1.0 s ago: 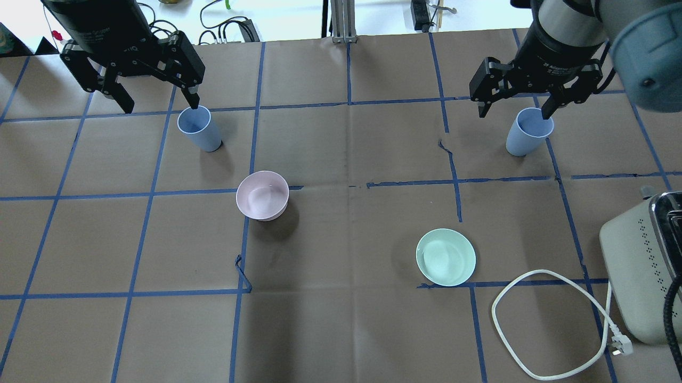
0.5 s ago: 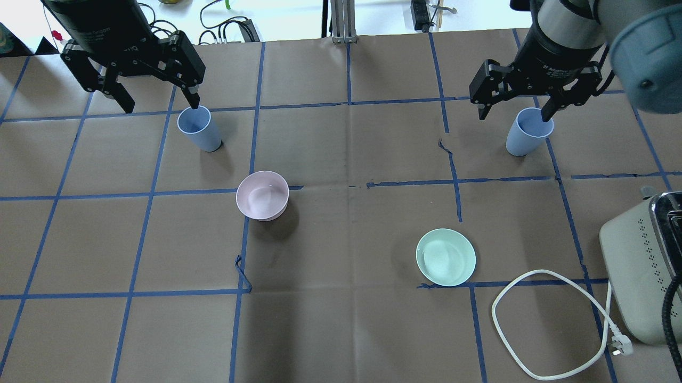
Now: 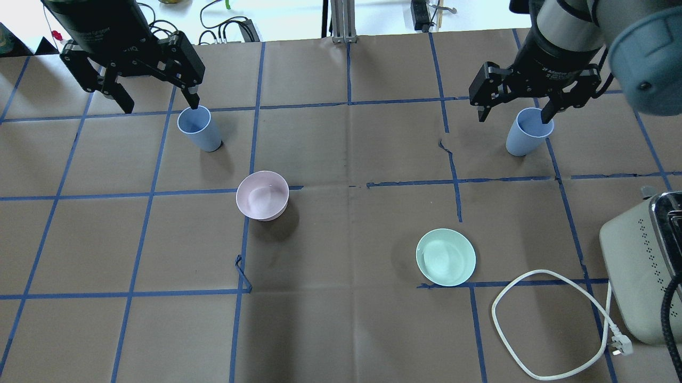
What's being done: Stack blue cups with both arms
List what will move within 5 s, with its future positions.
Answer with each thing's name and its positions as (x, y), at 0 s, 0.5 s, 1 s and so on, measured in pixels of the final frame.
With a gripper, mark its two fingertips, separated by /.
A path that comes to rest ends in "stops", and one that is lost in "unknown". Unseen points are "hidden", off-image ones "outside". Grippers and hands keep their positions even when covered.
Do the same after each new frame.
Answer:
blue cup: (199, 129) (199, 129) (199, 129) (199, 129) (199, 129) (199, 129) (203, 127) (245, 117) (282, 119) (315, 125) (347, 131)
blue cup: (530, 131) (530, 131) (530, 131) (530, 131) (530, 131) (530, 131) (530, 131) (529, 129) (543, 114) (563, 94) (583, 74)
robot's left gripper: (134, 110)/(194, 105) (144, 106)/(200, 103) (167, 92)/(213, 90) (180, 108)/(220, 106) (192, 120)/(227, 118) (206, 124)/(223, 124) (215, 122)/(216, 122) (254, 108)/(256, 108) (326, 114)/(328, 114) (355, 122)/(356, 122) (346, 122)/(369, 122)
robot's right gripper: (482, 118)/(539, 120) (488, 117)/(544, 120) (565, 82)/(617, 79) (577, 67)/(623, 63) (544, 90)/(583, 87) (526, 117)/(563, 115) (525, 122)/(561, 119) (537, 123)/(548, 122) (557, 105)/(559, 105) (597, 69)/(600, 69) (605, 66)/(608, 66)

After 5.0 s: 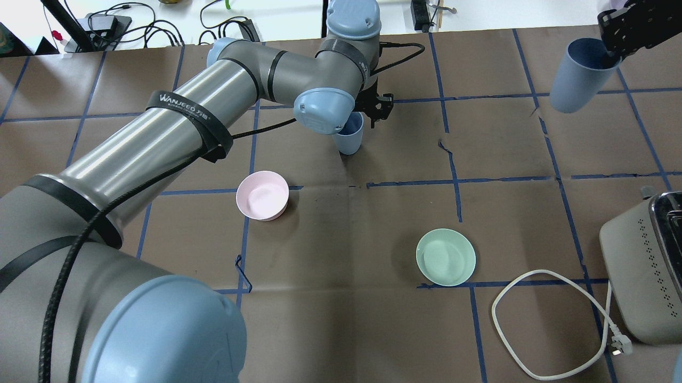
blue cup: (583, 74) (516, 68) (449, 62) (386, 62) (348, 80) (348, 96) (348, 107) (348, 115) stops
robot's left gripper: (346, 122)/(369, 122) (306, 105)/(351, 105) (203, 122)/(256, 121) (163, 142)/(220, 138) stops
robot's right gripper: (605, 66)/(608, 66) (590, 59)/(592, 59) (496, 46)/(498, 46) (395, 59)/(397, 60) (366, 80)/(368, 80) (367, 95)/(369, 95) (367, 103)/(369, 103) (359, 100)/(376, 104) (370, 67)/(413, 78) (467, 74)/(522, 79) (498, 106)/(557, 110)

